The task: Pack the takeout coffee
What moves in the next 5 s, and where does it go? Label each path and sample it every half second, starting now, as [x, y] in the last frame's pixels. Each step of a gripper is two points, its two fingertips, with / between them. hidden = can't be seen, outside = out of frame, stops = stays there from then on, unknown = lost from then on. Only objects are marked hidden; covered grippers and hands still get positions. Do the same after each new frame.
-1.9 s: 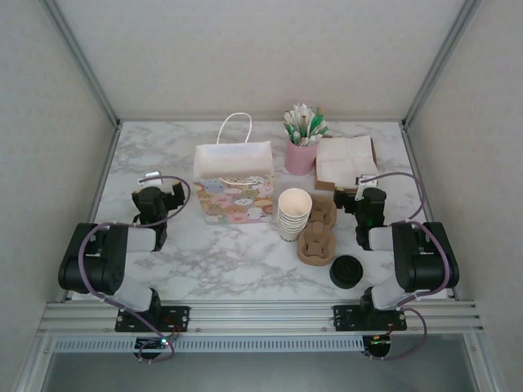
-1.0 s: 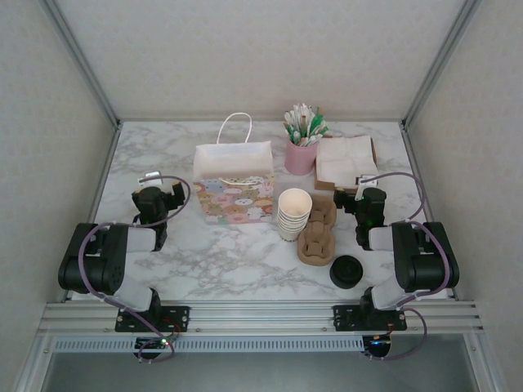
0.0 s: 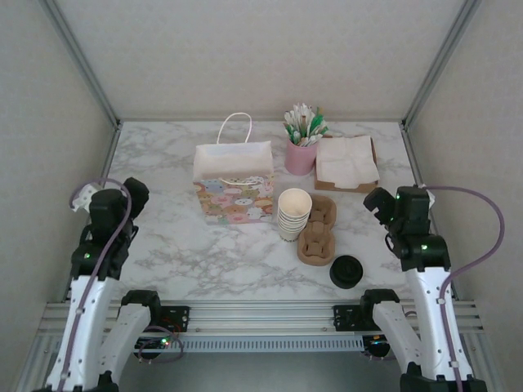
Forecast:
paper coffee cup: [293, 208] [293, 208] [293, 208] [293, 208] [294, 204] [294, 201] [294, 197] [277, 220] [259, 243] [245, 246] [231, 250]
robot's left gripper: [97, 217]/[114, 187] [142, 223]/[157, 206] [180, 243]/[196, 228] [195, 233]/[211, 218] [200, 232]/[216, 218] [200, 232]/[217, 219] [196, 231]/[213, 218] [180, 231]/[197, 216] [169, 236]/[184, 220] [169, 239]/[184, 223] [169, 242]/[183, 225]
robot's right gripper: [377, 197]/[400, 219] [334, 192]/[350, 202] [307, 204]/[321, 207] [308, 203]/[318, 205] [309, 204]/[314, 205] [310, 202]/[312, 203] [313, 192]/[313, 192] [318, 187]/[319, 188] [277, 233]/[277, 233] [252, 239]/[252, 239] [244, 243]/[244, 243]

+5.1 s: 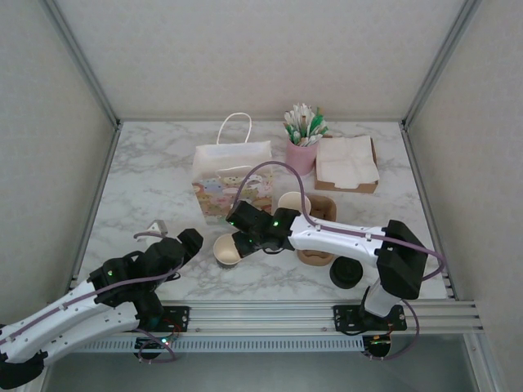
paper coffee cup: [228, 251] [235, 251] [243, 251] stops
robot's left gripper: [169, 242]/[183, 226] [171, 243]/[185, 227] [174, 243]/[189, 227] [175, 244]/[190, 227] [183, 240]/[201, 226] [190, 238]/[211, 226] [185, 241]/[206, 229] stops
robot's right gripper: [243, 242]/[244, 242] [254, 241]/[254, 241] [255, 244]/[260, 242] [256, 240]/[268, 236] [308, 224]/[336, 225] [352, 244]/[380, 264] [342, 262]/[361, 284] [343, 259]/[360, 284] [341, 258]/[359, 281] stops

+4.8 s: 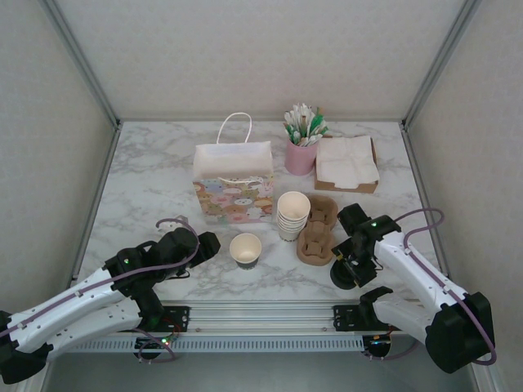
black plastic lid: [346, 273] [350, 263] [353, 257] [354, 258] [355, 259] [356, 258] [356, 256] [355, 254] [355, 250] [357, 244] [358, 242]
black plastic lid: [346, 274] [349, 264] [352, 259] [353, 260] [355, 260] [355, 260] [354, 257] [354, 255] [352, 251] [351, 244] [351, 243]
robot's left gripper: [183, 243]/[203, 230] [183, 243]/[202, 230] [184, 244]/[204, 231] [185, 242]/[206, 230] [185, 242]/[206, 229] [190, 239]/[210, 228] [228, 222]/[248, 216] [294, 228]/[314, 228] [319, 233]/[335, 234] stops
robot's right gripper: [342, 260]/[357, 280] [347, 255]/[362, 275] [351, 244]/[370, 261] [351, 242]/[372, 259] [349, 248]/[371, 268] [350, 250]/[367, 267] [351, 246]/[365, 264] [353, 244]/[363, 265] [357, 239]/[364, 261] [359, 232]/[361, 255] [361, 232]/[361, 255]

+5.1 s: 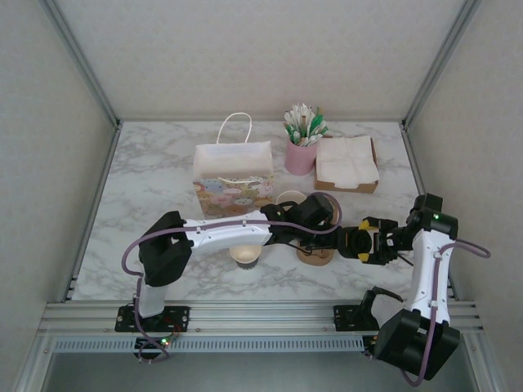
black plastic lid: [358, 242] [358, 241] [361, 241] [360, 243] [359, 246] [357, 248] [357, 248] [356, 248] [355, 244] [360, 232] [364, 222]
black plastic lid: [351, 243] [350, 242] [353, 242] [355, 245] [357, 249] [356, 251] [356, 251] [355, 249] [354, 246] [354, 232] [357, 222]
robot's left gripper: [322, 234]/[337, 231] [321, 234]/[337, 231] [323, 232]/[339, 229] [324, 229]/[340, 228] [326, 224]/[342, 222] [325, 222]/[342, 221] [325, 220]/[342, 219] [324, 221]/[341, 219] [323, 221]/[341, 220] [324, 221]/[340, 219] [327, 212]/[346, 208]
robot's right gripper: [361, 231]/[361, 255] [361, 230]/[359, 253] [363, 231]/[361, 253] [365, 244]/[366, 266] [361, 241]/[369, 262] [360, 229]/[377, 256] [357, 235]/[374, 261] [353, 234]/[368, 258] [354, 232]/[367, 254] [361, 221]/[365, 246] [369, 211]/[363, 237]

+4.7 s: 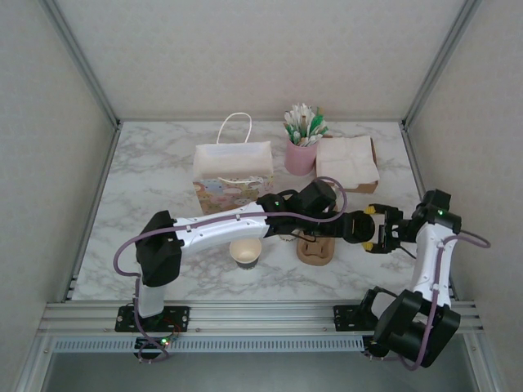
black plastic lid: [361, 227] [366, 219] [371, 211] [375, 204] [376, 202] [376, 205] [373, 213] [374, 208] [346, 207] [298, 228] [265, 245]
black plastic lid: [355, 227] [359, 219] [363, 212] [367, 205] [368, 203] [362, 213] [352, 233] stops
robot's left gripper: [325, 218]/[343, 216] [327, 208]/[347, 204] [332, 202]/[352, 197] [333, 199]/[352, 192] [334, 196]/[352, 189] [332, 195]/[350, 187] [332, 190]/[349, 183] [317, 164]/[338, 160] [242, 183]/[264, 179] [194, 223]/[214, 214] [185, 245]/[203, 234]
robot's right gripper: [366, 216]/[364, 242] [376, 207]/[367, 232] [382, 200]/[370, 224] [383, 197]/[371, 220] [385, 195]/[372, 217] [385, 193]/[373, 215] [382, 205]/[373, 228] [378, 197]/[380, 223] [344, 194]/[358, 215] [288, 219]/[312, 227] [252, 243]/[276, 241]

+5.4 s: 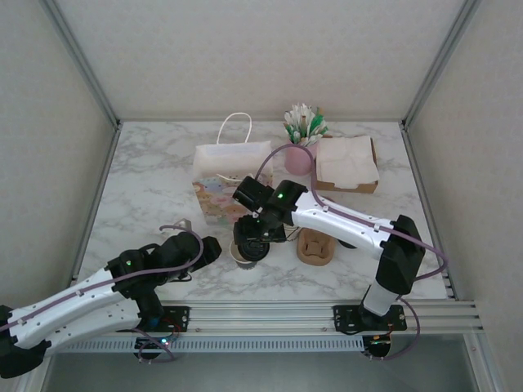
robot's left gripper: [188, 245]/[205, 234] [195, 247]/[211, 236] [199, 247]/[215, 235] [199, 246]/[214, 235] [197, 245]/[212, 234] [194, 245]/[205, 237] [193, 248]/[203, 239] [196, 247]/[205, 238] [196, 246]/[206, 238] [199, 244]/[209, 235] [205, 244]/[216, 234]
robot's right gripper: [243, 241]/[268, 240] [240, 244]/[265, 243] [238, 244]/[265, 243] [235, 242]/[265, 242] [234, 240]/[266, 239] [236, 250]/[265, 245] [236, 247]/[262, 243] [236, 248]/[259, 244] [235, 248]/[258, 245] [238, 249]/[259, 248] [240, 249]/[262, 249]

